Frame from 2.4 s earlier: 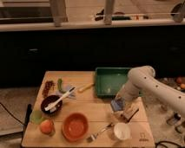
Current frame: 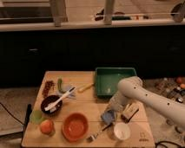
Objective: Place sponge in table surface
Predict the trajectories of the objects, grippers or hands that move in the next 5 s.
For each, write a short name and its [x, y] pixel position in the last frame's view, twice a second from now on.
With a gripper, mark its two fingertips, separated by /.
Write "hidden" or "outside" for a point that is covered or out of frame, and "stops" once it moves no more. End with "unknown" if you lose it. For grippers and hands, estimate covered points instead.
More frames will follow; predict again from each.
blue sponge: [108, 117] [108, 118] [108, 118] [106, 117] [103, 115] [104, 115] stops
robot's right gripper: [112, 115]/[111, 114] [112, 116]/[111, 115] [112, 116]/[111, 115] [114, 120]/[105, 111] [116, 121]/[100, 107] [114, 119]/[98, 105] [115, 117]/[99, 103] [117, 115]/[100, 101] stops

